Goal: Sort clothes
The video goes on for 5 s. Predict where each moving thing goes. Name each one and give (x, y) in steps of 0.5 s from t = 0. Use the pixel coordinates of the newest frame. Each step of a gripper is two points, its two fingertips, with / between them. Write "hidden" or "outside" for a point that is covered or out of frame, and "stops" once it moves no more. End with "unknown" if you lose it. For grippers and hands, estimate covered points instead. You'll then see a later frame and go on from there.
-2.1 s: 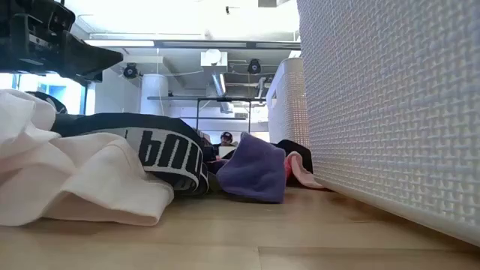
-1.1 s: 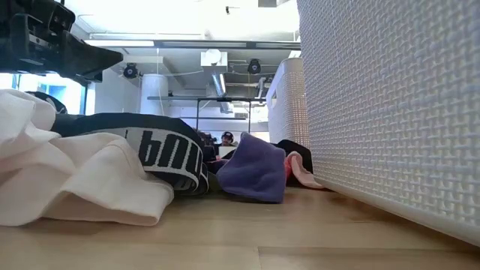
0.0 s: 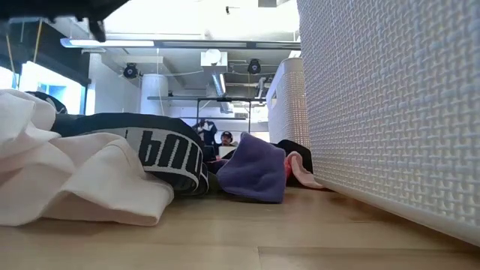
black garment: (267, 157) (267, 157) (267, 157) (267, 157) (267, 157) (229, 105) (269, 24) (282, 39) (297, 30) hidden hidden
coral red underwear: (255, 165) (255, 165) (255, 165) (255, 165) (255, 165) (227, 157) (223, 165) stops
purple cloth: (253, 170) (253, 170) (253, 170) (253, 170) (253, 170) (264, 172) stops
robot's left gripper: outside (195, 3)/(195, 3) (208, 117)/(213, 113) (197, 173)/(203, 172) (199, 175)/(199, 175) (228, 42)/(228, 42) outside outside (306, 5)/(310, 0) outside outside
robot's right gripper: (382, 70)/(382, 70) (382, 70)/(382, 70) (382, 70)/(382, 70) (382, 70)/(382, 70) (382, 70)/(382, 70) (382, 70)/(382, 70) (382, 71)/(382, 71) (382, 70)/(382, 70) (382, 70)/(382, 70) (382, 66)/(382, 66) (379, 43)/(379, 43)

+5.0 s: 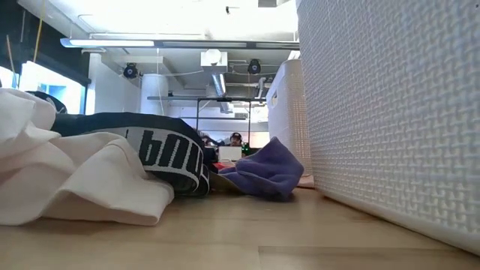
pink sock: (305, 181) (305, 181) (305, 181) (305, 181) (305, 181) (299, 178) (268, 128) (243, 81) (231, 59) (210, 46) (268, 11)
robot's left gripper: outside outside (237, 32)/(237, 32) (240, 121)/(240, 116) (283, 178)/(291, 175) (292, 185)/(293, 185) (250, 60)/(250, 60) outside outside outside outside
robot's right gripper: (379, 43)/(379, 43) outside outside outside outside outside outside outside outside/(228, 9) outside outside

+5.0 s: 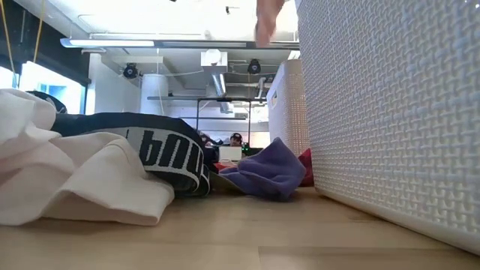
white sock: hidden hidden hidden hidden hidden hidden hidden hidden hidden (231, 133) (232, 65)
robot's left gripper: outside outside outside outside outside outside (231, 11)/(233, 3) (229, 128)/(233, 127) (221, 175)/(222, 176) (223, 110)/(223, 110) (225, 26)/(225, 26)
robot's right gripper: outside outside outside outside outside outside outside outside outside outside outside/(252, 13)

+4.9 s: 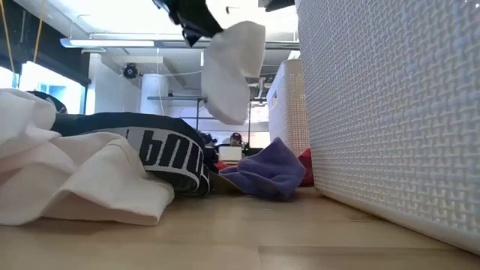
white sock: (232, 70) (233, 47) (233, 45) (236, 35) (239, 23) hidden hidden hidden hidden hidden hidden
robot's left gripper: (223, 36)/(223, 36) (229, 11)/(229, 11) (228, 13)/(228, 13) outside outside outside outside outside outside outside outside
robot's right gripper: (255, 0)/(262, 14) (229, 15)/(234, 29) (233, 13)/(235, 20) (230, 11)/(235, 28) (226, 10)/(227, 11) outside outside outside outside outside outside

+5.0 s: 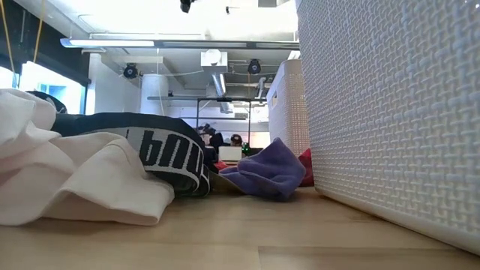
dark red sock: (305, 170) (305, 170) (305, 170) (305, 170) (290, 136) (271, 94) (251, 52) (245, 35) (244, 21) (237, 9) (239, 2)
robot's left gripper: outside outside (208, 21)/(208, 13) (248, 113)/(248, 110) (256, 186)/(259, 184) (233, 152)/(233, 152) (225, 27)/(225, 27) (222, 13)/(222, 13) outside outside outside
robot's right gripper: outside outside outside outside outside outside (271, 5)/(277, 18) outside/(254, 4) (236, 9)/(245, 27) outside/(231, 6) outside

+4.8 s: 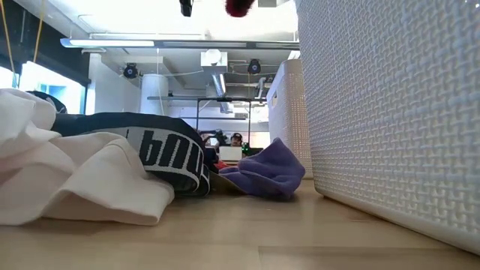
coral red underwear: (223, 167) (223, 167) (223, 167) (223, 167) (223, 167) (223, 167) (223, 167) (223, 167) (223, 157) (223, 130) (228, 93)
robot's left gripper: outside outside outside outside outside outside (230, 6)/outside (210, 57)/(215, 46) (201, 146)/(203, 143) (195, 159)/(195, 159) (226, 47)/(226, 47)
robot's right gripper: outside outside outside outside (338, 76)/(341, 76) (333, 59)/(339, 60) outside outside outside outside (271, 1)/(271, 13)

